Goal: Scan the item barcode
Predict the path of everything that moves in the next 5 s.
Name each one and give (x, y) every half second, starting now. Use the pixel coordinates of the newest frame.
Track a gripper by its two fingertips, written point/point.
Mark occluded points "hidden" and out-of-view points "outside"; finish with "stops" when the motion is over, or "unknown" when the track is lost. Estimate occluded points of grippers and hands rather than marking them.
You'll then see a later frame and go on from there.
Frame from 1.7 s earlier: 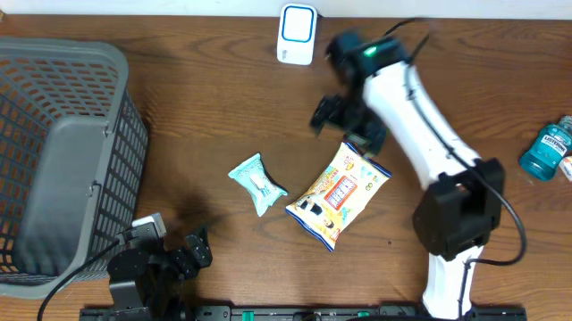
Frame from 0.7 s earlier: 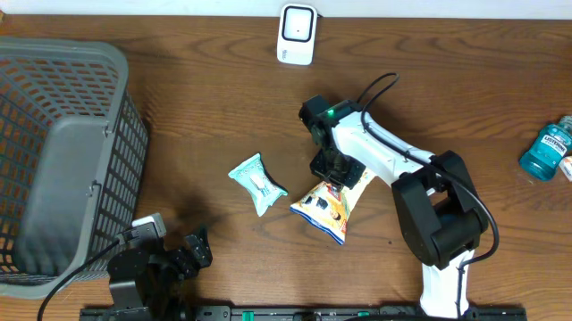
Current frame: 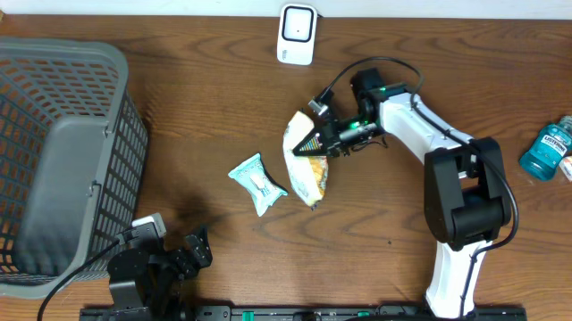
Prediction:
yellow snack bag: (306, 160) (302, 156) (301, 156) (309, 174) (318, 206) (323, 234) (320, 217) (313, 170) (328, 115) (338, 70) (331, 33)
robot's right gripper: (299, 151)/(299, 151) (294, 147)/(294, 147) (295, 150)/(295, 150) (308, 168)/(308, 168) (313, 212)/(313, 211) (321, 236)/(320, 235) (320, 232)/(320, 232) (304, 173)/(303, 172) (324, 110)/(324, 110) (334, 48)/(334, 48) (331, 18)/(331, 18)

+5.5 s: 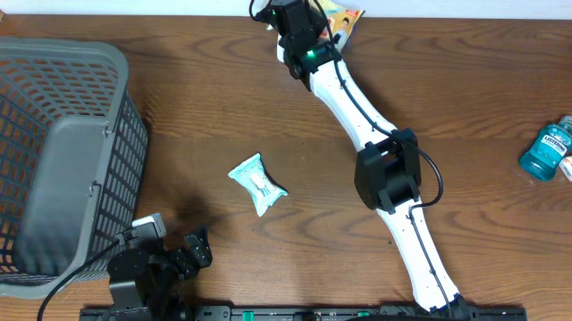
yellow snack bag: (320, 18) (349, 35) (437, 66) (526, 119) (554, 148) (558, 152) stops
blue mouthwash bottle: (548, 150) (548, 150) (548, 150) hidden hidden hidden (568, 178) stops
robot's right gripper: (312, 10)/(312, 10) (330, 18)/(330, 18) (441, 56)/(441, 56) (533, 104)/(533, 104) (557, 130)/outside (532, 42)/outside (330, 61)/(373, 57) (241, 160)/(275, 130) (239, 189)/(263, 164) (254, 185)/(273, 169) (261, 182)/(284, 162)

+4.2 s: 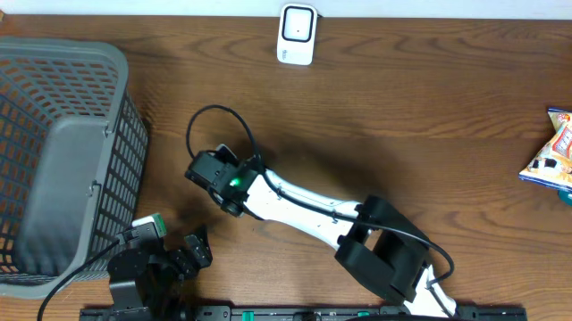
small teal packet: hidden hidden hidden (279, 184) (264, 208) (264, 204) (266, 203) (278, 187) (285, 177) stops
robot's right gripper: (243, 191)/(265, 169) (259, 185)/(277, 170) (270, 180)/(281, 170) (287, 185)/(287, 185) (267, 212)/(267, 212) (268, 210)/(268, 210) (275, 206)/(275, 206) (288, 163)/(289, 161) (277, 163)/(280, 161) (276, 171)/(276, 171) (269, 162)/(272, 159)

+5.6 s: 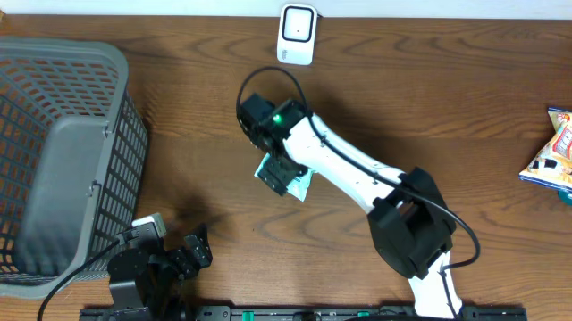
small teal packet: (286, 176) (287, 171) (292, 173) (296, 189) (295, 190) (294, 190) (297, 176) (308, 128) (328, 56) hidden hidden
robot's right gripper: (286, 183)/(316, 152) (281, 205)/(301, 169) (294, 187)/(311, 158) (312, 187)/(312, 187) (305, 203)/(305, 203) (303, 205)/(303, 204) (303, 204)/(303, 204) (323, 136)/(323, 135) (347, 60)/(348, 60) (325, 30)/(326, 29) (338, 31)/(339, 30)

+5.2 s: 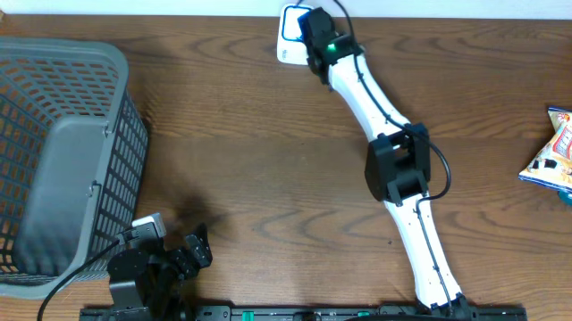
small teal packet: hidden (497, 82) (508, 127) (512, 139) stops
robot's right gripper: (363, 56)/(364, 55) (493, 98)/(494, 98) (521, 133)/(545, 139) (504, 86)/(550, 107) (544, 71)/outside outside (529, 192)/outside (473, 170)/(528, 183) (452, 165)/(502, 171) (434, 169)/(481, 174) (427, 176)/(473, 181)

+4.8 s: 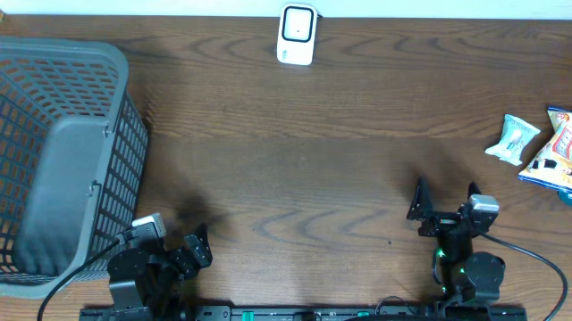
robot's left gripper: (172, 224)/(213, 217) (172, 224)/(213, 217) (172, 224)/(213, 217) (155, 183)/(200, 181) (148, 176)/(195, 173) stops
robot's right gripper: (428, 176)/(473, 181) (427, 176)/(473, 181) (427, 176)/(473, 181) (427, 176)/(473, 181) (427, 176)/(473, 181) (427, 176)/(473, 181) (427, 176)/(473, 181) (427, 176)/(473, 181) (426, 176)/(472, 180) (415, 178)/(460, 179) (414, 178)/(460, 179)

